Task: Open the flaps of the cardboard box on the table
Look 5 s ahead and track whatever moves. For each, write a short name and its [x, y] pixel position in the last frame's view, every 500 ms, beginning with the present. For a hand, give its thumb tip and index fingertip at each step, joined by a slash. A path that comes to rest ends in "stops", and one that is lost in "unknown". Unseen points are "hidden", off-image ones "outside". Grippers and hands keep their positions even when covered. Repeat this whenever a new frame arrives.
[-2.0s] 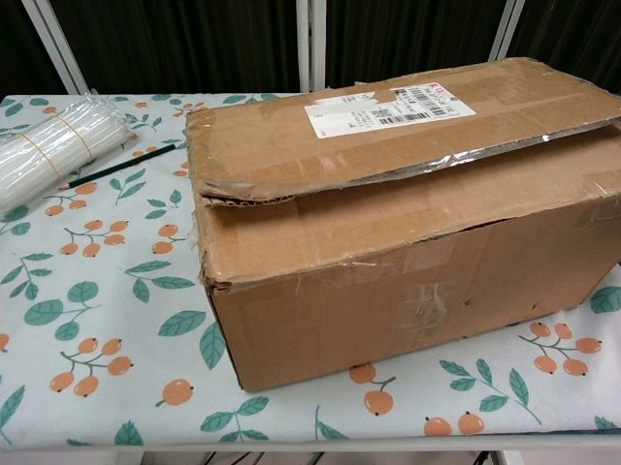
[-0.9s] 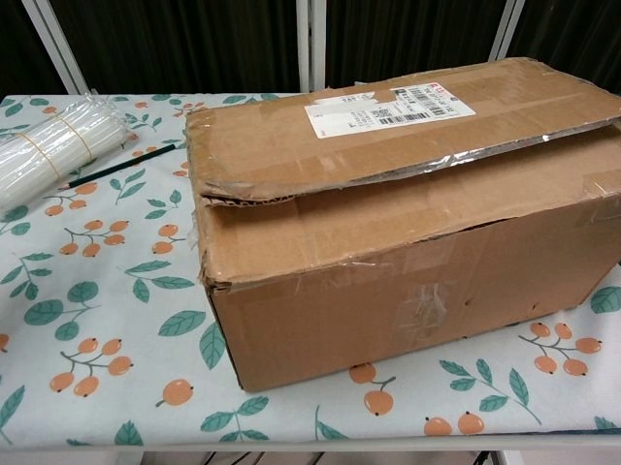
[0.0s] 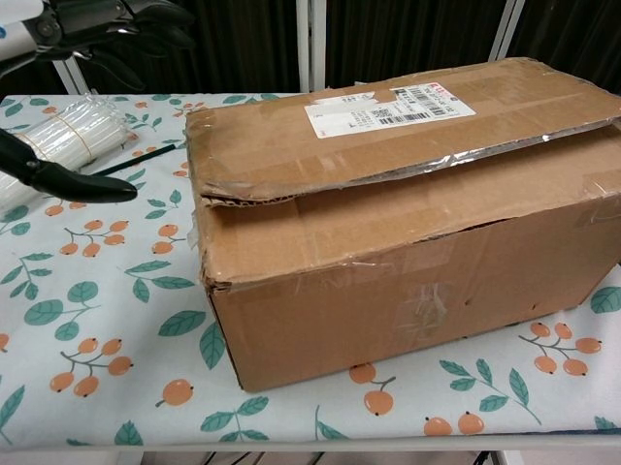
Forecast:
brown cardboard box: [403, 215] [403, 215] [403, 215] [403, 215] [401, 207] [396, 186] [396, 188] [401, 209] stops
left robot hand: [135, 193]/[193, 17] [191, 218]/[247, 47] [233, 223]/[287, 55] [249, 212]/[294, 37] [243, 158]/[274, 0] [237, 43]/[243, 0] outside outside outside outside outside
right robot hand: outside outside outside outside outside outside outside outside [526, 21]/[435, 6] [391, 49]/[312, 43] [370, 87]/[300, 83]

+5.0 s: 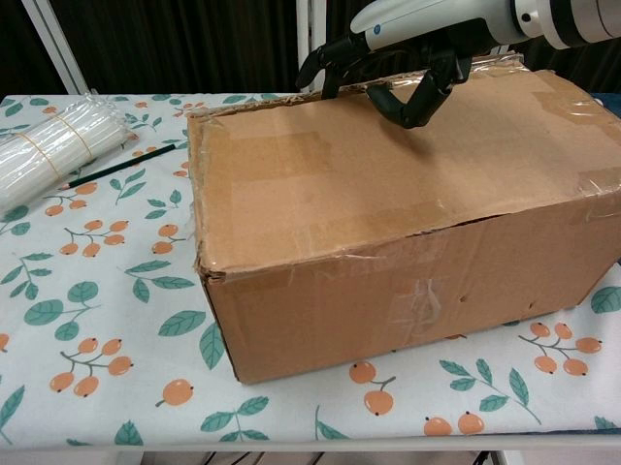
brown cardboard box: [401, 209] [408, 219] [406, 190] [400, 186] [392, 197] [410, 238] [415, 247] [415, 247] [415, 247] [423, 247] [433, 242]
right robot hand: [370, 89]/[300, 85] [370, 59]/[295, 57] [419, 0]/[340, 0] outside outside outside outside [393, 111]/[327, 57] [415, 115]/[356, 74] [462, 108]/[399, 65] [499, 58]/[436, 24]

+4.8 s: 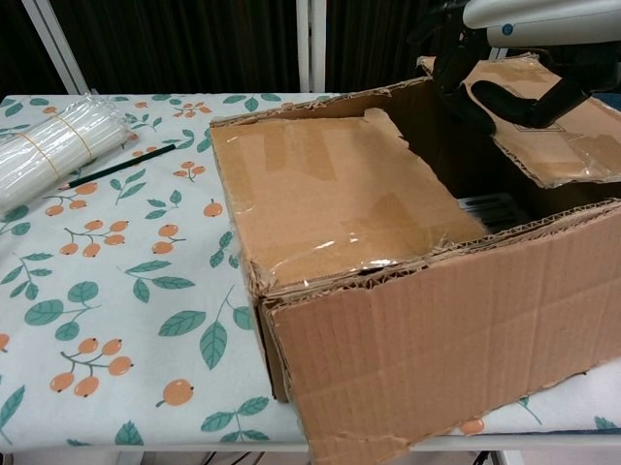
brown cardboard box: [430, 245] [438, 238] [438, 238] [438, 238] [438, 241] [438, 242] [438, 242] [434, 241] [414, 231] [404, 236] [405, 249]
right robot hand: [475, 87]/[409, 41] [536, 14]/[475, 0] outside outside outside [478, 136]/[369, 12] [460, 165]/[352, 47] [431, 175]/[321, 51] [395, 60]/[296, 9] [198, 23]/[113, 0] [129, 63]/[45, 0]

